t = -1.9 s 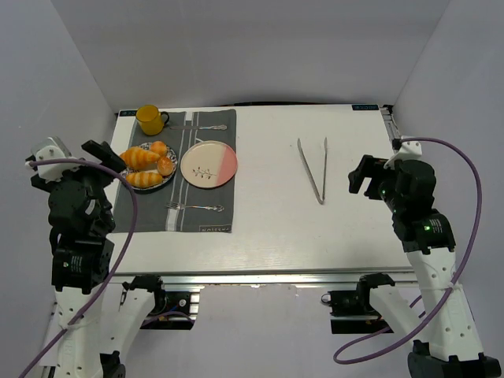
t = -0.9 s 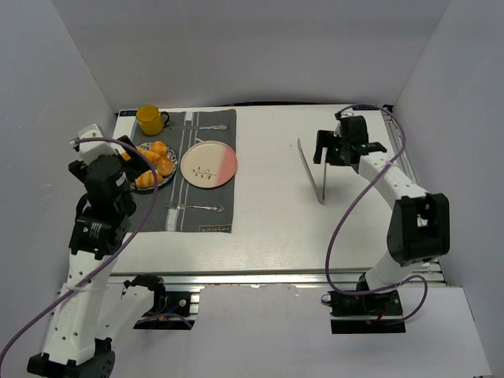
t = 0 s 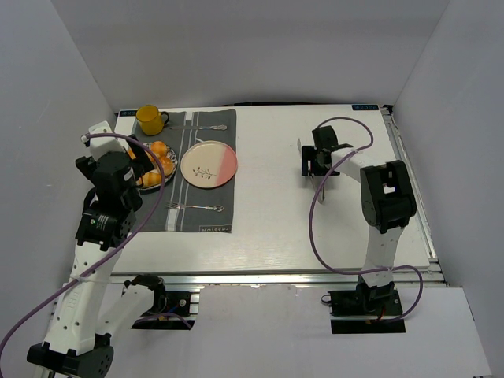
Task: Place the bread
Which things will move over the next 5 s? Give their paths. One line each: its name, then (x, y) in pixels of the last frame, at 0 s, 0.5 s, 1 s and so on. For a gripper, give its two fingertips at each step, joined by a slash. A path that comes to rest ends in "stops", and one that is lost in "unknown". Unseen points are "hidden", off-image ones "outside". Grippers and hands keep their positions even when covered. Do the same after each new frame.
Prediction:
metal tongs: (314, 169) (315, 169) (252, 130) (200, 154) (184, 163) (184, 169) (187, 174) (189, 176) (193, 174) (210, 171) (226, 173)
round bread bun: (165, 166) (165, 166) (165, 166) (165, 166) (165, 166) (165, 166) (165, 166) (166, 166) (170, 162) (191, 157) (212, 158)
robot's left gripper: (104, 164)/(135, 151) (104, 166)/(136, 153) (103, 167)/(134, 153) (77, 162)/(108, 140) (76, 163)/(106, 141) (76, 167)/(106, 145) (74, 170)/(104, 147) stops
robot's right gripper: (307, 174)/(327, 174) (309, 174)/(321, 174) (258, 126)/(270, 123) (195, 162)/(204, 157) (180, 169)/(190, 164) (181, 176)/(191, 171) (182, 181)/(193, 176) (186, 181)/(194, 177) (191, 181)/(195, 179) (207, 171)/(211, 169) (225, 177)/(232, 174)

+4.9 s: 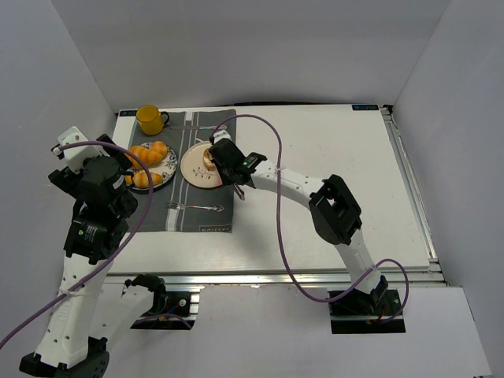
metal tongs: (225, 174) (227, 170) (207, 168) (186, 173) (181, 178) (179, 180) (181, 180) (182, 180) (191, 171) (216, 178) (230, 183)
long striped bread roll: (144, 180) (144, 180) (144, 180) (144, 180) (144, 180) (144, 180) (143, 179) (142, 177) (147, 160) (180, 164) (199, 170)
robot's right gripper: (226, 177)/(230, 175) (224, 175)/(236, 170) (217, 173)/(228, 167) (185, 182)/(191, 173) (179, 186)/(185, 176) (181, 189)/(188, 179) (183, 186)/(187, 178) (184, 186)/(186, 182) (183, 171)/(186, 167) (220, 184)/(223, 181) (230, 186)/(233, 183)

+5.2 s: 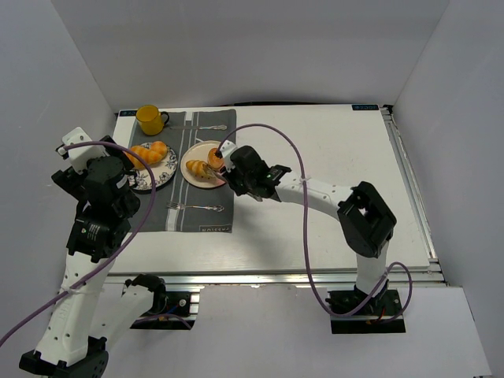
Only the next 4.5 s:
metal tongs: (232, 183) (233, 179) (235, 184) (235, 185) (246, 181) (302, 150) (309, 166) (309, 175) stops
robot's right gripper: (231, 185)/(235, 182) (230, 182)/(238, 176) (231, 187)/(239, 181) (230, 192)/(240, 183) (234, 189)/(245, 180) (302, 153)/(317, 153) (304, 173)/(318, 174) (307, 175)/(329, 177) (353, 166)/(380, 174) unknown

